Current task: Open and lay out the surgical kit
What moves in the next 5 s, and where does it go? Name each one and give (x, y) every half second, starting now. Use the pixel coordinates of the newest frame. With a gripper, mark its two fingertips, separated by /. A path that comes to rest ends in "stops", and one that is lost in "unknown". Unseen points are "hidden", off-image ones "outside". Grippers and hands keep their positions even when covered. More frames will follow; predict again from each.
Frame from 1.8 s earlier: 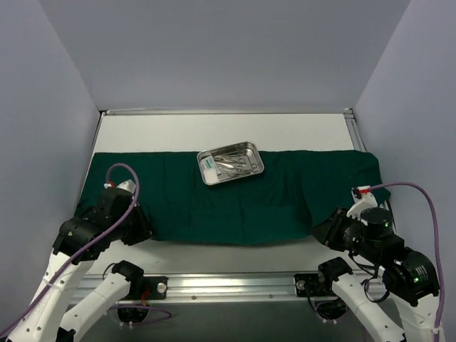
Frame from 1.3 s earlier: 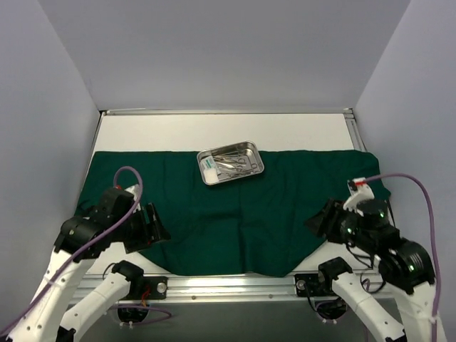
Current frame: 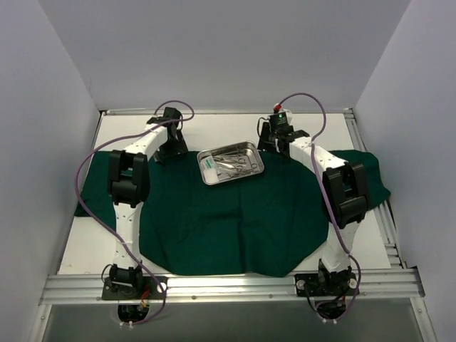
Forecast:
dark green surgical drape: (232, 205) (232, 205) (232, 205) (231, 205) (231, 205) (231, 205) (231, 205) (230, 199) (230, 187) (229, 171) (228, 162)
steel tray with surgical instruments: (230, 163) (230, 163) (228, 159) (231, 163) (234, 168) (234, 168) (234, 168) (233, 163) (231, 153) (228, 140) (227, 131)
left gripper: (158, 162)/(186, 154) (156, 162)/(184, 153) (155, 162)/(183, 153) (153, 163)/(181, 154) (152, 166)/(178, 156) (151, 174)/(180, 166) (153, 179)/(180, 172) (157, 173)/(177, 169) (162, 162)/(174, 159) (165, 148)/(171, 146) (163, 141)/(168, 140)
right gripper: (259, 150)/(282, 157) (257, 157)/(273, 160) (256, 159)/(265, 162) (259, 165)/(268, 167) (264, 170)/(275, 173) (273, 170)/(291, 174) (278, 173)/(296, 176) (277, 171)/(291, 172) (276, 159)/(285, 161) (275, 145)/(281, 147) (274, 138)/(280, 139)

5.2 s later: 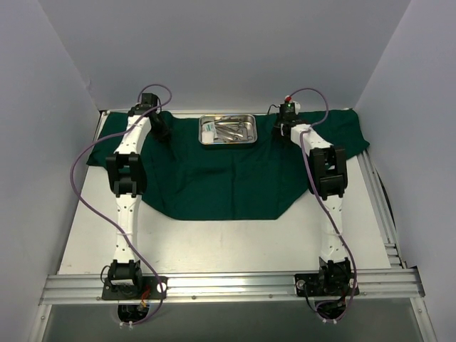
dark green surgical drape: (228, 160) (224, 161) (224, 161) (224, 161) (224, 161) (225, 162) (225, 162) (227, 163) (233, 167) (236, 170) (237, 171)
left gripper: (162, 140)/(167, 138) (144, 148)/(166, 139) (126, 156)/(154, 142) (132, 180)/(163, 166) (131, 189)/(163, 176) (129, 190)/(160, 177) (126, 188)/(157, 176) (124, 186)/(154, 174) (120, 185)/(150, 172) stops
right gripper: (274, 135)/(280, 137) (281, 140)/(294, 143) (286, 141)/(300, 144) (283, 132)/(297, 136) (282, 135)/(294, 138) (303, 144)/(312, 147) (330, 156)/(337, 159) (357, 168)/(361, 171) (376, 183)/(380, 186) (384, 191)/(388, 195) (390, 198)/(402, 206)

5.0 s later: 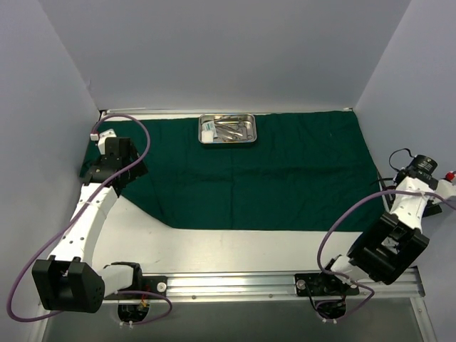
dark green surgical drape: (237, 171) (237, 171) (237, 171) (237, 171) (237, 171) (237, 171) (233, 173) (231, 177) (229, 180) (229, 183) (229, 184)
left gripper: (117, 185)/(147, 172) (128, 171)/(152, 162) (139, 158)/(158, 151) (141, 153)/(157, 147) (135, 156)/(150, 149) (128, 159)/(137, 156) (79, 184)/(84, 182) (77, 190)/(84, 187) (77, 194)/(89, 189) (81, 199)/(109, 186) (88, 202)/(116, 189)
right gripper: (389, 196)/(403, 205) (333, 194)/(353, 202) (276, 193)/(304, 199) (251, 193)/(281, 199) (249, 194)/(279, 200) (249, 196)/(279, 201) (249, 202)/(278, 205) (239, 209)/(259, 210) (228, 217)/(240, 217) (218, 228)/(229, 229) (231, 229)/(247, 230)

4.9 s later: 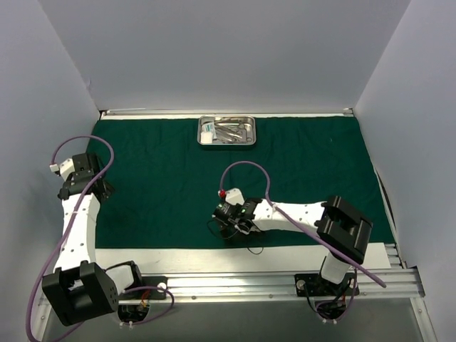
left gripper: (85, 203)/(114, 191) (101, 198)/(127, 182) (100, 201)/(123, 185) (94, 203)/(117, 189) (100, 185)/(123, 173) (108, 162)/(133, 151) (113, 144)/(139, 134) (104, 148)/(128, 136) (97, 152)/(121, 139) (108, 164)/(134, 151) (119, 176)/(147, 162)
right gripper: (224, 237)/(237, 237) (273, 189)/(300, 199) (304, 189)/(329, 206) (323, 185)/(346, 203) (322, 167)/(344, 183) (316, 145)/(338, 159) (315, 128)/(336, 140) (327, 127)/(347, 139) (331, 127)/(351, 139) (326, 122)/(346, 136) (321, 117)/(341, 132)

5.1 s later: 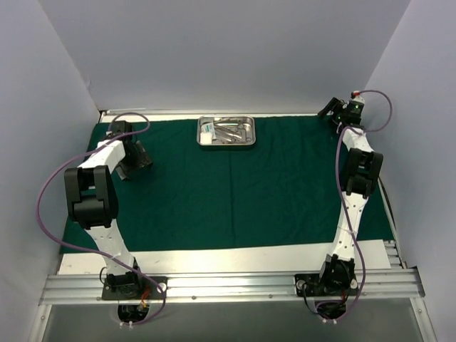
steel tray with surgical instruments: (227, 131) (227, 131) (227, 131) (227, 131) (227, 131) (227, 131) (227, 131) (234, 132) (266, 139) (299, 150) (305, 157)
right gripper: (319, 115)/(339, 131) (333, 121)/(352, 135) (295, 124)/(316, 133) (259, 125)/(281, 132) (252, 129)/(269, 134) (251, 132)/(262, 135) (252, 133)/(258, 134) (259, 136)/(264, 138) (288, 150)/(293, 152) (313, 173)/(318, 172) (312, 184)/(317, 183)

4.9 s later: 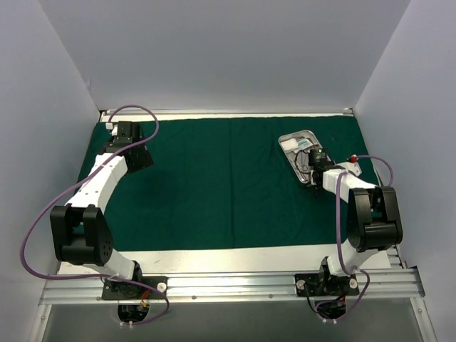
left gripper: (123, 175)/(152, 164) (124, 175)/(153, 164) (124, 175)/(153, 164) (125, 175)/(154, 163) (125, 178)/(154, 165) (124, 184)/(153, 172) (123, 191)/(152, 178) stops
right gripper: (314, 183)/(319, 182) (306, 186)/(311, 185) (303, 186)/(309, 186) (302, 160)/(316, 170) (299, 139)/(316, 151) (296, 141)/(313, 150) (292, 143)/(309, 150) (291, 142)/(308, 148) (289, 141)/(304, 146) (290, 142)/(299, 145) (291, 142)/(297, 144)

